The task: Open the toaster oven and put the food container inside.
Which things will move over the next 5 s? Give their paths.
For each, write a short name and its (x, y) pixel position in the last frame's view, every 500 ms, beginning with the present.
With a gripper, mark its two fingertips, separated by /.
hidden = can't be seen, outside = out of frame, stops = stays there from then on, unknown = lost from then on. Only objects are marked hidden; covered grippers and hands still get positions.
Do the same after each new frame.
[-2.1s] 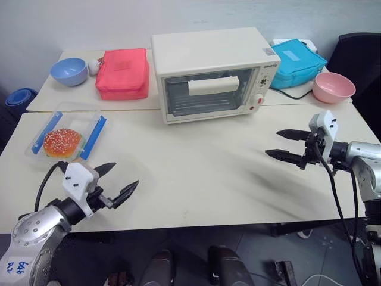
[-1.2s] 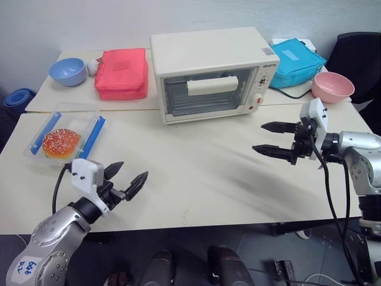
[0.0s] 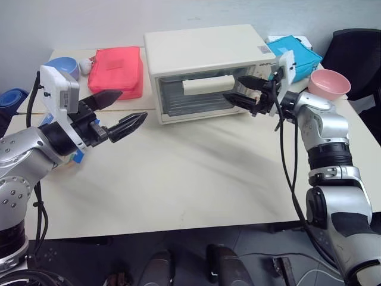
glass oven door with white handle: (208, 94) (205, 98) (200, 103) (200, 106) (205, 114) (207, 125) (207, 136) stops
left gripper: (122, 92)/(147, 113) (123, 84)/(146, 103) (123, 78)/(144, 94) (137, 86)/(144, 90) (160, 105)/(163, 107) (166, 127)/(169, 129) (164, 147)/(167, 148) (74, 135)/(78, 136) (58, 151)/(62, 155) (52, 150)/(56, 153) (50, 148)/(53, 151)
right gripper: (237, 79)/(223, 95) (229, 88)/(216, 105) (224, 99)/(211, 117) (224, 105)/(210, 122) (238, 115)/(224, 132) (254, 119)/(241, 138) (267, 119)/(256, 141) (243, 113)/(238, 138) (239, 119)/(234, 143) (243, 119)/(237, 144) (247, 119)/(240, 143)

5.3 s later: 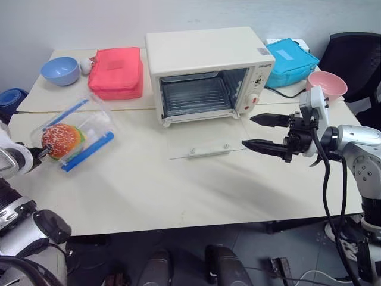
clear food container with blue clips and a burger: (74, 133) (133, 133) (193, 130) (203, 132) (203, 132) (203, 132) (204, 129) (204, 124) (201, 115) (201, 100) (201, 99)
left gripper: (48, 147)/(51, 150) (100, 130)/(102, 133) (157, 121)/(158, 125) (172, 112)/(173, 116) (158, 109)/(162, 113) (159, 144)/(163, 147) (169, 149)/(172, 151) (180, 143)/(182, 145) (179, 138)/(182, 140) (182, 126)/(185, 128) (187, 123)/(189, 126)
right gripper: (250, 119)/(242, 142) (268, 118)/(257, 139) (283, 117)/(269, 137) (292, 118)/(277, 138) (281, 125)/(270, 143) (245, 158)/(241, 163) (240, 161)/(238, 162) (245, 154)/(242, 156) (231, 142)/(229, 144) (218, 114)/(215, 116) (225, 118)/(223, 120)

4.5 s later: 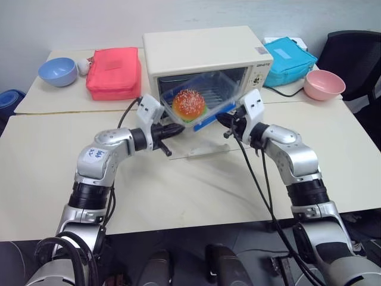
clear food container with blue clips and a burger: (201, 100) (201, 99) (200, 98) (197, 95) (195, 92) (198, 91) (195, 90) (198, 89) (195, 89) (197, 88) (200, 88)
glass oven door with white handle: (207, 136) (207, 136) (207, 136) (202, 133) (197, 128) stops
white toaster oven: (211, 74) (211, 74) (211, 74) (207, 72) (205, 68) stops
left gripper: (182, 126)/(185, 128) (187, 123)/(189, 126) (192, 121)/(194, 123) (193, 114)/(195, 116) (188, 119)/(191, 121) (172, 113)/(175, 115) (184, 115)/(187, 117) (161, 108)/(164, 110) (180, 108)/(183, 110) stops
right gripper: (218, 114)/(215, 116) (225, 118)/(223, 120) (233, 122)/(230, 124) (239, 125)/(236, 128) (239, 124)/(237, 127) (236, 125)/(234, 128) (236, 125)/(233, 128) (238, 126)/(235, 128) (238, 126)/(236, 128) (242, 126)/(240, 128) (246, 126)/(244, 129)

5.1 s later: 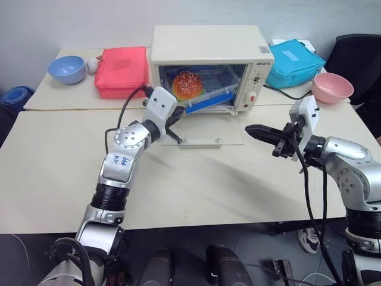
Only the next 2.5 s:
clear food container with blue clips and a burger: (200, 88) (201, 83) (197, 82) (193, 82) stops
glass oven door with white handle: (196, 128) (196, 128) (196, 128) (196, 116) (196, 101) (196, 86)
left gripper: (182, 107)/(185, 109) (184, 100)/(187, 102) (180, 88)/(183, 91) (149, 94)/(158, 103) (120, 94)/(135, 109) (91, 94)/(113, 116)
right gripper: (247, 126)/(245, 129) (246, 123)/(244, 126) (250, 136)/(248, 138) (256, 127)/(253, 130) (263, 111)/(259, 115) (270, 94)/(265, 100)

